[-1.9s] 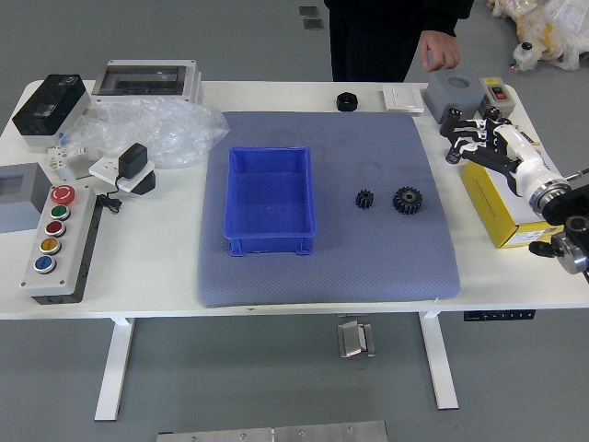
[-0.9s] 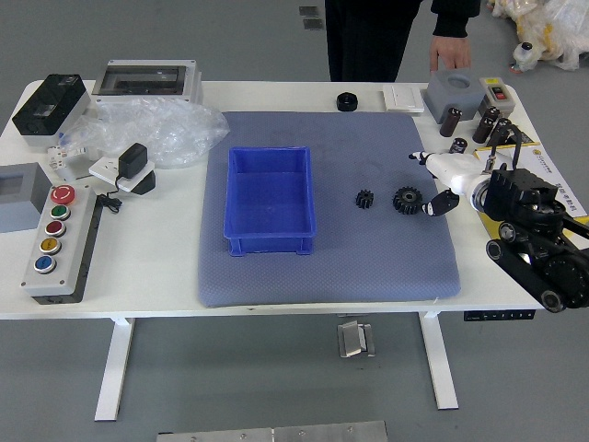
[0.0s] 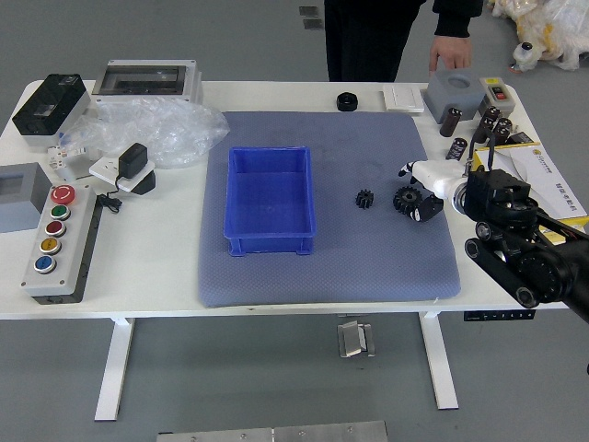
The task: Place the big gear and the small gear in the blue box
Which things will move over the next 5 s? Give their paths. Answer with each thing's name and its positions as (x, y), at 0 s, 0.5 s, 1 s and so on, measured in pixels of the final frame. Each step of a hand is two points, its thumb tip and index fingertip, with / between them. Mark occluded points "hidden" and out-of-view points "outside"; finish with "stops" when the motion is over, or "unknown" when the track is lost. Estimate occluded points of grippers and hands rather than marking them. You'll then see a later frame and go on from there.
big black gear: (408, 200) (408, 200) (407, 200) (405, 201) (405, 193) (385, 166) (342, 149) (282, 164) (272, 201) (271, 208) (271, 208)
white five-fingered robot hand: (411, 215)/(399, 174) (409, 216)/(399, 178) (407, 216)/(401, 183) (405, 214)/(403, 185) (402, 206)/(403, 178) (383, 182)/(382, 150) (342, 167)/(338, 132) (283, 183)/(277, 147) (271, 200)/(260, 144) (310, 180)/(308, 120) (350, 189)/(351, 144)
human hand on the left: outside outside outside outside outside outside outside (301, 13)/(289, 26) (312, 52)/(306, 59) (320, 71)/(302, 86) (323, 73)/(300, 90)
human hand on the right: (432, 70)/(444, 73) (433, 70)/(445, 73) (433, 70)/(445, 73) (433, 70)/(445, 73) (433, 70)/(444, 73) (435, 70)/(454, 70) (436, 70)/(459, 69) (435, 68)/(451, 70) (438, 67)/(447, 71) stops

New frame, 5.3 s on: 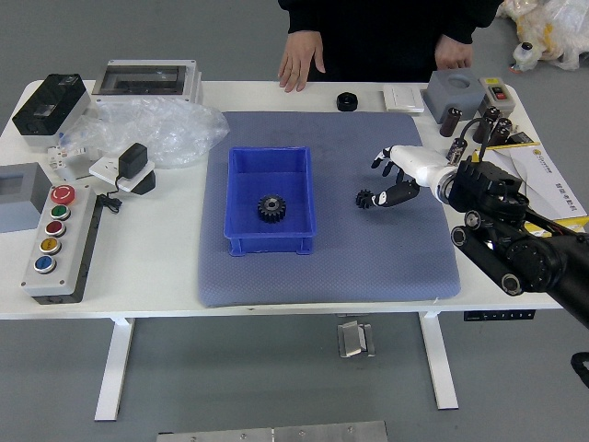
small black gear: (364, 199) (364, 199) (364, 199) (364, 199) (364, 199) (364, 199) (364, 199) (365, 201) (366, 201) (368, 191) (355, 164)
white five-fingered robot hand: (372, 200)/(373, 166) (365, 207)/(365, 179) (358, 209)/(361, 183) (352, 209)/(357, 184) (353, 208)/(356, 184) (355, 209)/(358, 186) (356, 211)/(357, 188) (359, 211)/(359, 191) (362, 210)/(362, 190) (365, 200)/(365, 179) (353, 173)/(352, 150)

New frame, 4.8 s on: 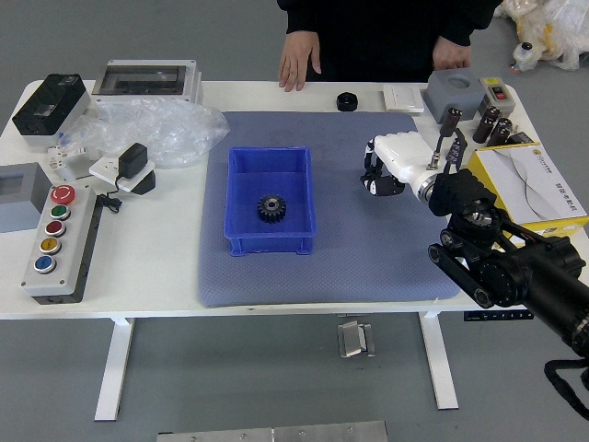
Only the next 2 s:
small black gear: (370, 179) (332, 143) (295, 163) (291, 194) (298, 210)
white five-fingered robot hand: (366, 187)/(367, 166) (332, 152)/(329, 127) (293, 175)/(289, 150) (275, 191)/(268, 150) (303, 171)/(304, 117)

